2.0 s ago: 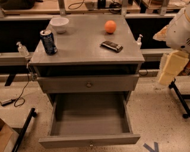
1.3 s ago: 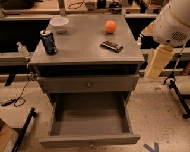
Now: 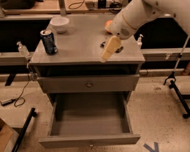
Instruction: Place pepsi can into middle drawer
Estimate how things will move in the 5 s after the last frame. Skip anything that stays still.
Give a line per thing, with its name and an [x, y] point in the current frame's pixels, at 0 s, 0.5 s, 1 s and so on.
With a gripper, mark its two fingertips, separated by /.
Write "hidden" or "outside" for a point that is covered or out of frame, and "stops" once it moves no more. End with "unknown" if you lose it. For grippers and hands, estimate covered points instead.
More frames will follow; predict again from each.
blue pepsi can: [49, 42] [49, 42] [49, 42] [49, 42] [49, 42] [49, 42] [49, 42] [48, 41] [46, 39] [56, 38] [67, 38]
robot gripper with yellow fingers: [103, 61]/[105, 28] [101, 61]/[104, 30] [88, 62]/[94, 31] [77, 59]/[83, 32] [70, 57]/[77, 31] [64, 55]/[72, 29] [56, 53]/[63, 28] [49, 50]/[55, 30] [43, 46]/[48, 33] [53, 46]/[59, 32] [64, 45]/[70, 32]

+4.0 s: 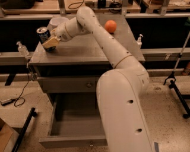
blue pepsi can: [46, 39] [56, 38] [67, 38] [76, 43] [81, 58] [84, 69] [85, 77] [90, 89] [94, 95] [95, 99] [94, 103]
robot gripper with yellow fingers: [43, 46]/[48, 33] [53, 46]/[59, 32] [64, 45]/[70, 32] [72, 51]/[79, 36] [78, 66]/[85, 51] [81, 77]/[88, 61] [83, 85]/[88, 68] [88, 97]/[92, 80] [92, 104]/[96, 88] [93, 107]/[98, 92] [91, 110]/[96, 95]

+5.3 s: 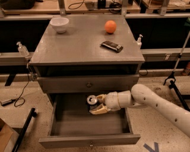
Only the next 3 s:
blue pepsi can: [93, 105] [91, 108] [88, 111] [85, 114] [83, 118] [81, 120] [81, 121]
robot gripper with yellow fingers: [90, 112]/[95, 98] [88, 115]/[92, 101] [85, 118]/[90, 104] [83, 121]/[87, 107] [80, 124]/[85, 111] [79, 126]/[84, 114] [78, 126]/[83, 115]

